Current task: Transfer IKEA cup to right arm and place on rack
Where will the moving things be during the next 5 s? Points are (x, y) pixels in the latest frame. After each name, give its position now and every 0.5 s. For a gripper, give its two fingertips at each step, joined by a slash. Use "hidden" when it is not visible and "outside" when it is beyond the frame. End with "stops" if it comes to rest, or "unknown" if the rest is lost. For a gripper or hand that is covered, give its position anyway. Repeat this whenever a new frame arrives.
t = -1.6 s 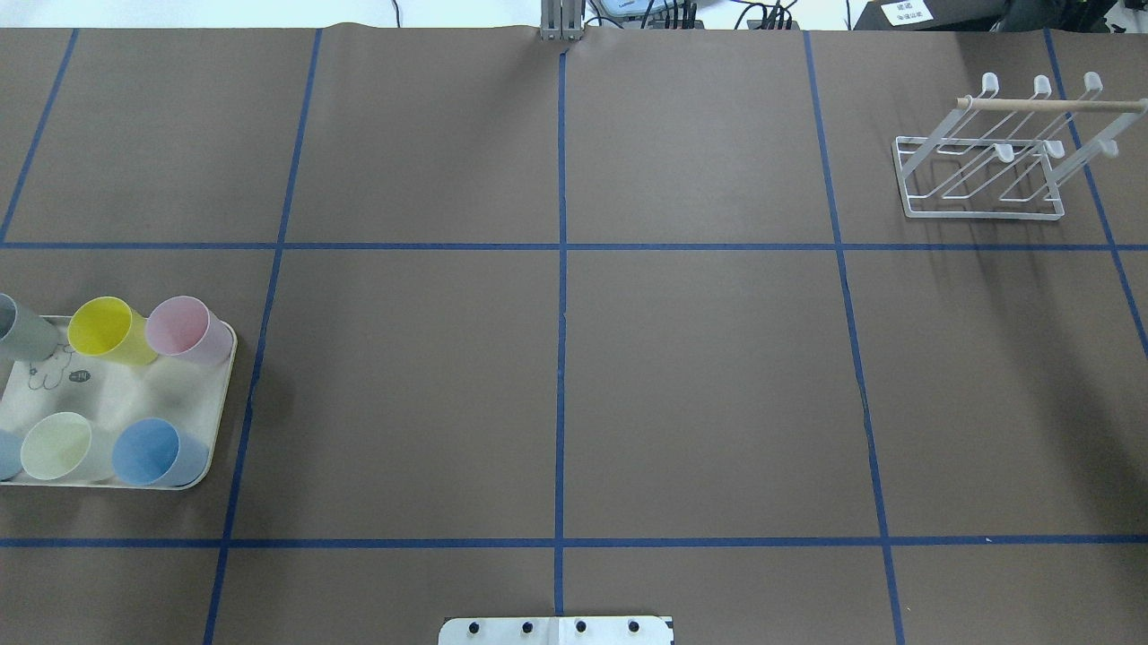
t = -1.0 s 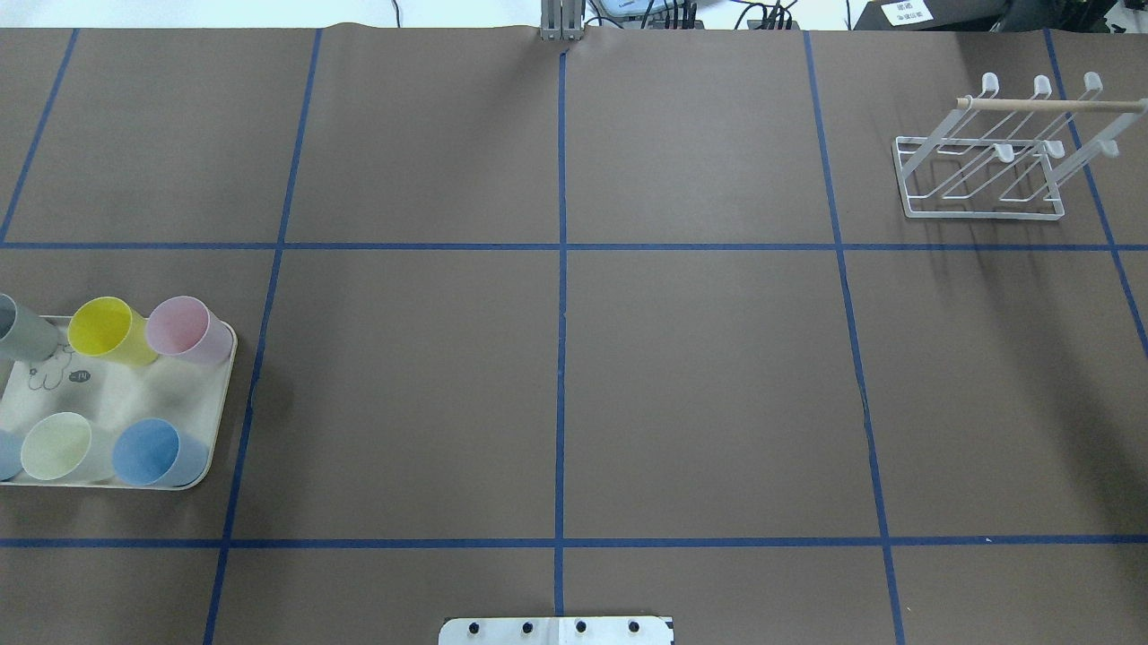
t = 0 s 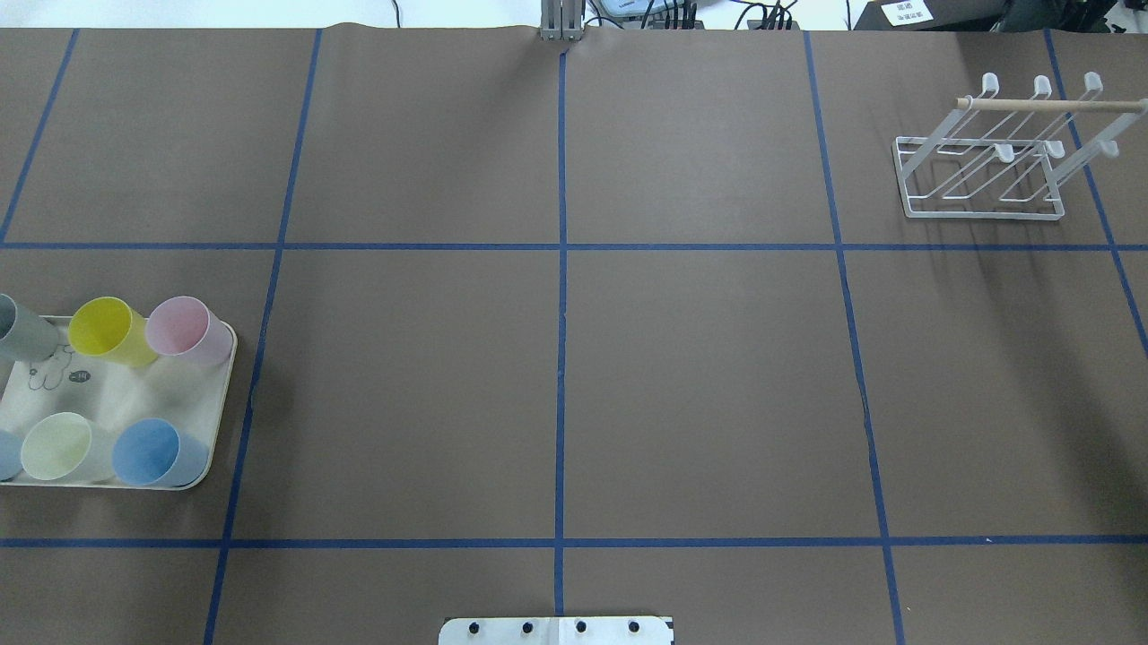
light blue cup: (4, 455) (4, 455) (4, 455) (4, 455) (4, 453) (4, 448) hidden (80, 181) (251, 129) (429, 130) (490, 136)
robot's left gripper: outside outside outside outside outside outside outside (21, 201)/(23, 200) (227, 152)/(229, 150) (414, 170)/(415, 168) (480, 180)/(480, 177)
robot's right gripper: outside outside outside outside outside outside (1086, 223)/(1146, 209) (944, 177)/(1002, 185) (828, 151)/(881, 181) (716, 138)/(768, 187) (610, 122)/(660, 194)

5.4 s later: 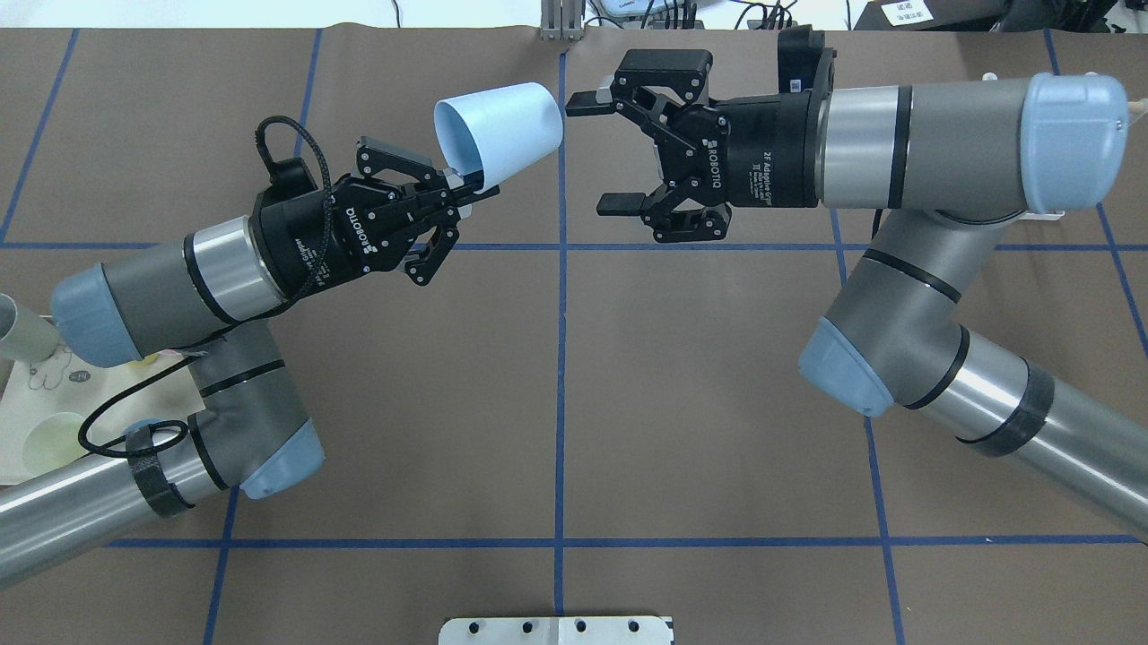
light blue cup: (499, 134) (510, 135) (538, 167) (546, 172) (549, 184) (659, 121) (774, 80) (898, 98) (990, 120) (1014, 131) (1038, 143)
robot's left gripper: (494, 181)/(493, 178) (515, 191)/(514, 189) (531, 214)/(531, 212) (539, 217)/(538, 214) (547, 218)/(540, 198) (525, 221)/(490, 131) (476, 200)/(451, 125) (445, 218)/(452, 166) (433, 223)/(455, 183) (430, 224)/(453, 185) (424, 227)/(446, 188)
robot's right gripper: (570, 112)/(599, 202) (560, 113)/(580, 206) (557, 112)/(575, 206) (554, 118)/(572, 209) (553, 137)/(566, 209) (625, 100)/(628, 170) (774, 32)/(781, 89) (899, 67)/(927, 95) (1001, 95)/(1041, 108) (1036, 113)/(1082, 120) (1027, 122)/(1073, 129)

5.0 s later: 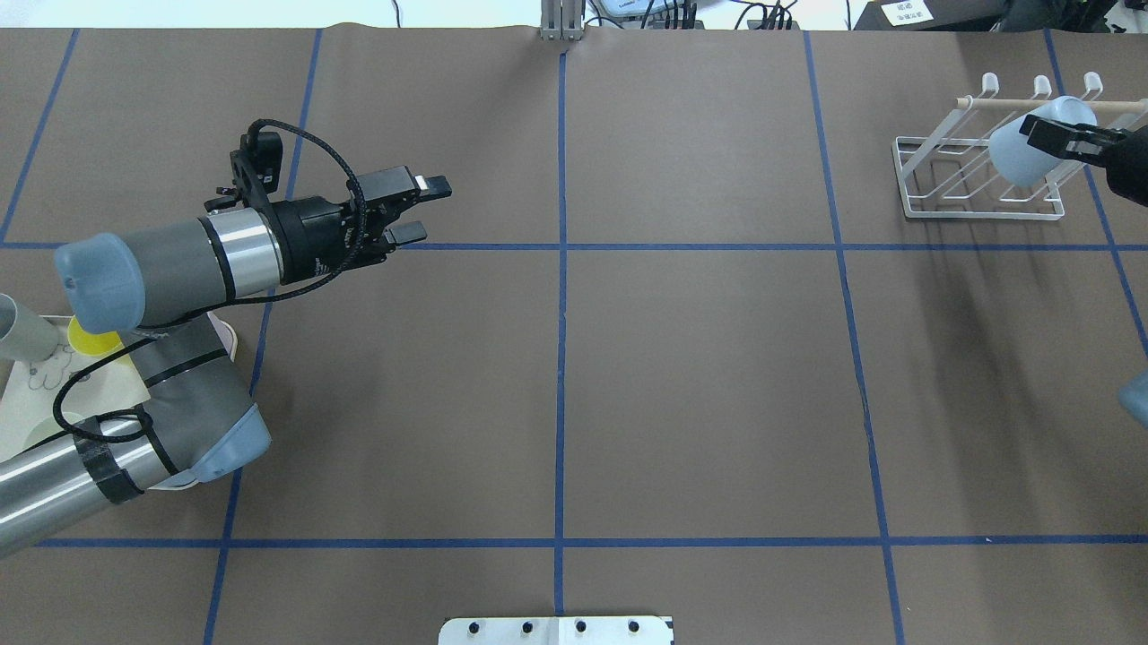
light blue cup: (1039, 143) (1034, 152) (1012, 165) (983, 173) stops
robot's left gripper: (424, 227)/(446, 188) (421, 228)/(442, 188) (382, 186)/(401, 143) (196, 126)/(219, 85) (52, 187)/(86, 163) outside/(2, 197) outside outside outside outside outside
robot's right gripper: (1027, 123)/(1073, 129) (1021, 135)/(1067, 141) (1002, 144)/(1052, 150) (983, 136)/(1044, 143) (957, 138)/(1017, 144) (911, 161)/(967, 169) (893, 171)/(948, 178) (881, 175)/(936, 181) (870, 181)/(923, 187) (865, 186)/(919, 192) (863, 188)/(916, 193)

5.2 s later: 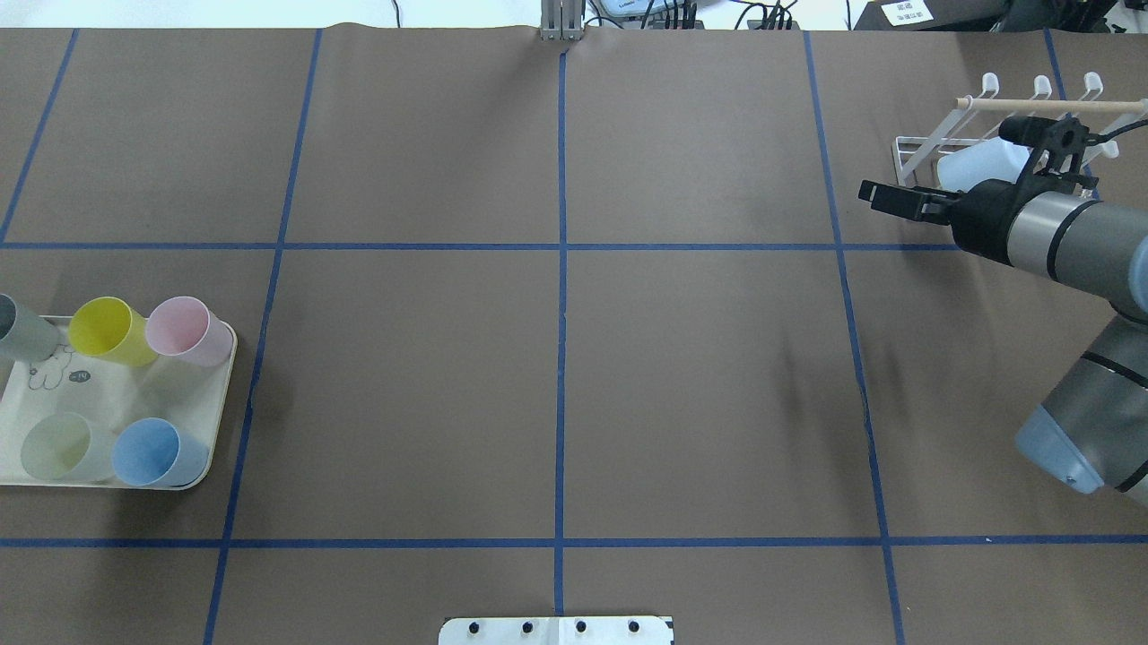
grey cup: (18, 330) (9, 295) (23, 229) (201, 160) (391, 135) (491, 124) (546, 125) (577, 147) (590, 161) (592, 163) (602, 160)
robot's left gripper: outside outside outside (149, 171)/(150, 170) (379, 167)/(379, 165) (490, 153)/(490, 151) (533, 162)/(532, 159) (566, 188)/(566, 186) (577, 203)/(577, 201) (579, 205)/(579, 202) (578, 220)/(572, 186)
robot's right gripper: (861, 189)/(915, 194) (852, 189)/(906, 193) (815, 199)/(866, 206) (743, 203)/(787, 224) (684, 165)/(720, 209) (658, 127)/(680, 198) (644, 96)/(650, 190) (618, 86)/(625, 183) (608, 93)/(616, 188) (599, 104)/(608, 192) (595, 111)/(601, 179)

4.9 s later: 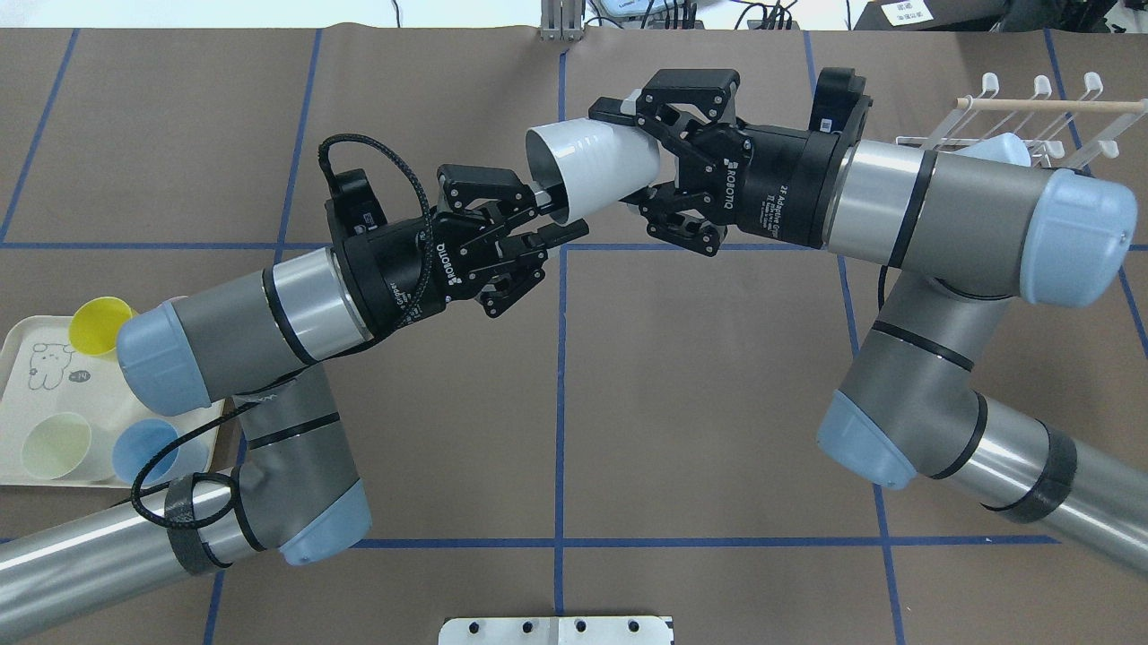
grey cup: (594, 165) (624, 146) (731, 131) (875, 124) (1020, 117) (1101, 114) (1090, 125) (1083, 135) (1064, 152) (1046, 167) (1043, 168)
robot's left gripper: (580, 212)/(577, 195) (540, 246)/(527, 170) (484, 227)/(479, 164) (402, 174)/(412, 117) (343, 154)/(368, 106) (338, 157)/(364, 111) (340, 157)/(366, 111) (340, 157)/(366, 111) (340, 157)/(366, 111) (337, 158)/(363, 112) (235, 168)/(265, 137)
robot's right gripper: (594, 113)/(601, 181) (633, 88)/(641, 154) (813, 85)/(834, 125) (976, 109)/(1014, 120) (1068, 90)/(1122, 88) (1077, 88)/(1133, 87) (1068, 101)/(1122, 100) (1057, 112)/(1111, 110) (1049, 123)/(1101, 121) (1030, 132)/(1099, 128) (1013, 119)/(1081, 120)

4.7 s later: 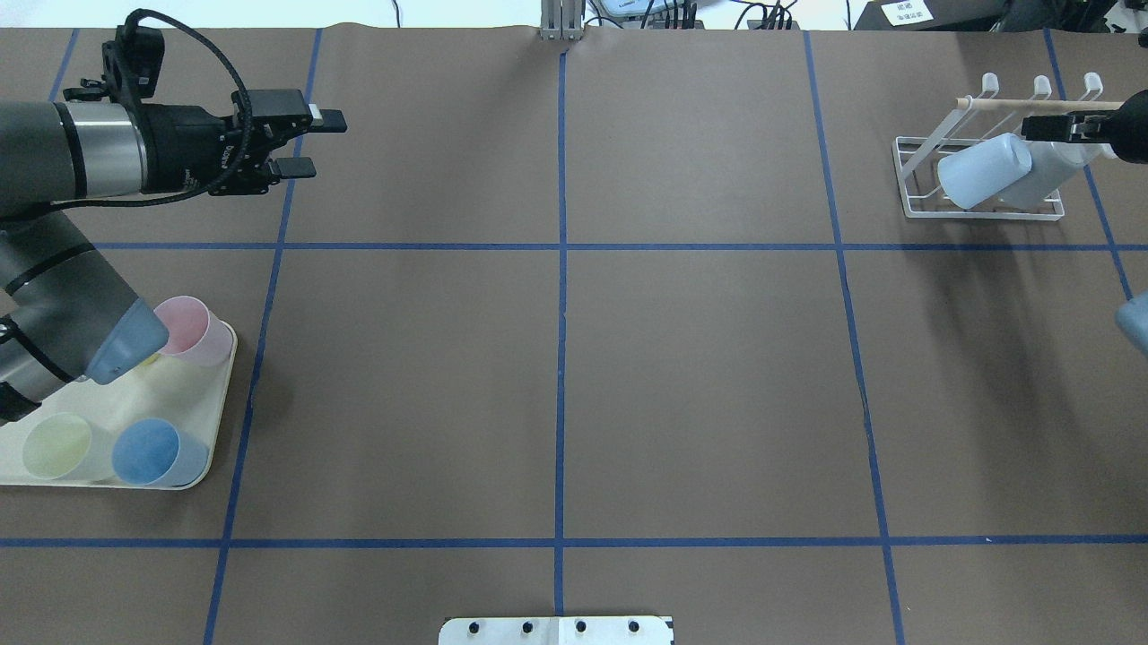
yellow cup: (111, 331) (111, 331) (111, 331) (111, 331) (111, 331) (111, 331) (101, 339) (83, 237) (202, 167) (428, 135) (536, 124)
robot's left gripper: (310, 165)/(337, 125) (166, 167)/(199, 145) (88, 199)/(135, 203) (40, 265)/(95, 275) (41, 308)/(96, 317) (64, 332)/(109, 339) (78, 339)/(80, 339) (10, 258)/(11, 258) (160, 176)/(161, 175) (430, 176)/(431, 173) (526, 160)/(526, 157)
robot's right gripper: (1026, 126)/(1095, 123) (989, 126)/(1053, 133) (942, 170)/(1003, 179) (920, 184)/(978, 193) (914, 188)/(973, 198) (914, 190)/(973, 199) (914, 191)/(973, 201) (904, 190)/(963, 200) (835, 199)/(889, 218) (732, 183)/(772, 228) (684, 159)/(704, 232)

